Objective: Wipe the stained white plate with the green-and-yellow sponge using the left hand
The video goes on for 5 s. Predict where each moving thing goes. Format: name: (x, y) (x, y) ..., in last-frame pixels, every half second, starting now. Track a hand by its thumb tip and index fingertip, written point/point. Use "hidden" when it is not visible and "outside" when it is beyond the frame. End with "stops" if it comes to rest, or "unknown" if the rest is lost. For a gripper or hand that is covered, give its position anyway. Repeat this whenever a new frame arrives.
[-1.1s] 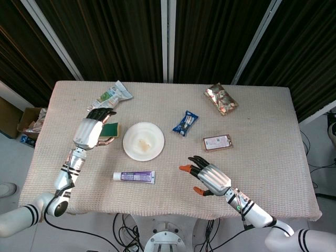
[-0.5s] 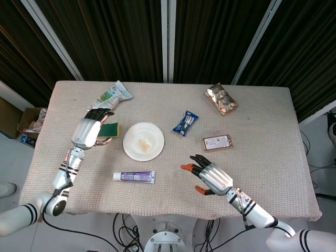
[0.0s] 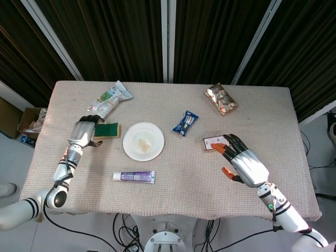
green-and-yellow sponge: (107, 130) (107, 130) (106, 131) (116, 134) (132, 139) (136, 142) (130, 141) (127, 139) (124, 134) (123, 134) (122, 138)
white plate: (143, 142) (143, 142) (143, 142) (143, 142) (143, 142) (140, 141) (134, 139) (131, 137) (131, 137) (132, 138) (133, 140)
left robot hand: (102, 142)/(104, 121) (106, 140)/(107, 122) (107, 137)/(108, 125) (115, 139)/(119, 128) (129, 144)/(136, 134) (134, 147)/(142, 139) (128, 146)/(137, 138) (126, 144)/(135, 135) (123, 139)/(132, 131) (123, 139)/(131, 131) (121, 144)/(130, 135)
right robot hand: (223, 168)/(212, 145) (234, 168)/(225, 144) (234, 169)/(226, 145) (235, 168)/(227, 144) (239, 168)/(232, 144) (248, 169)/(242, 144) (258, 170)/(254, 144) (259, 171)/(256, 145) (260, 171)/(257, 145) (261, 170)/(258, 144) (263, 170)/(261, 143)

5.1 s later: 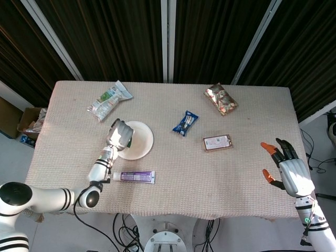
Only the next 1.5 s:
green-and-yellow sponge: (122, 139) (95, 150) stops
left robot hand: (121, 144)/(130, 135) (96, 155)/(100, 143) (100, 163)/(102, 133) (51, 162)/(44, 131)
right robot hand: (264, 170)/(261, 143) (261, 172)/(259, 145) (265, 171)/(262, 144) (275, 172)/(275, 145)

